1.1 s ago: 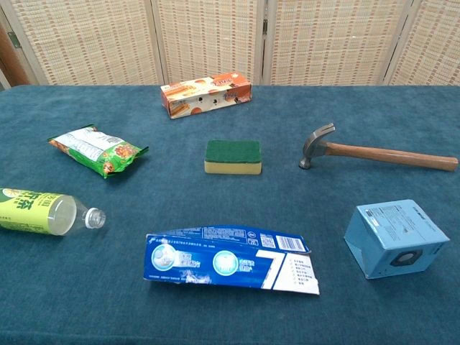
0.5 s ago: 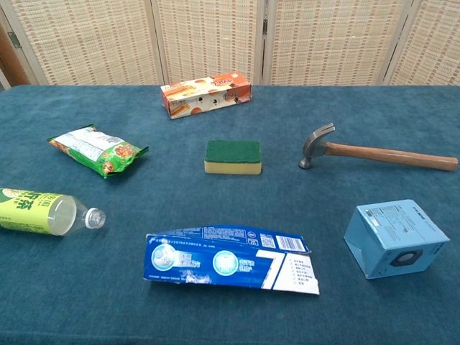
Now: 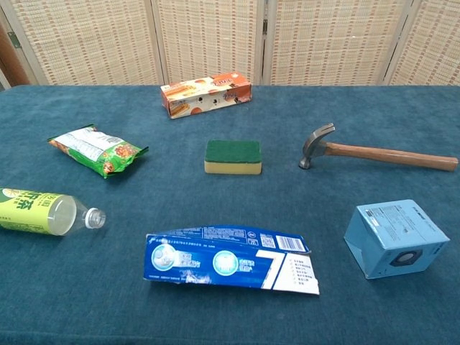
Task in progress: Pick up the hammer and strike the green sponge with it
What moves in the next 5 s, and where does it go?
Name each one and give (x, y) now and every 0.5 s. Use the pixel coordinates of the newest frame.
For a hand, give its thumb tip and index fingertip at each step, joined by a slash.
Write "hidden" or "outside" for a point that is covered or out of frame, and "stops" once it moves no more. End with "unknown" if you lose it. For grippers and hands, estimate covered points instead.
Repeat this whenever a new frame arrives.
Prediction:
wooden-handled claw hammer: (372, 153) (372, 153) (372, 153) (372, 153) (372, 153) (372, 153) (372, 153) (372, 151) (369, 140) (372, 122) (368, 106)
five-fingered robot hand: outside (408, 113)/(384, 82) (378, 127)/(357, 99) (348, 148)/(330, 122) (338, 155)/(323, 132) (338, 156)/(326, 136) (342, 157)/(332, 139) (343, 153)/(332, 139) (343, 144)/(332, 131) (346, 124)/(336, 109) (343, 110)/(332, 92)

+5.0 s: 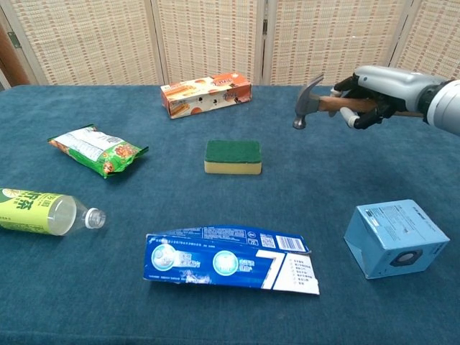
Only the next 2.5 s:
wooden-handled claw hammer: (368, 106) (326, 106) (305, 124) (304, 118) (320, 113) (333, 122)
five-fingered robot hand: (343, 110)/(332, 92) (302, 111)/(291, 93) (280, 129)/(270, 114) (279, 124)/(270, 108) (293, 118)/(284, 102) (310, 126)/(298, 109)

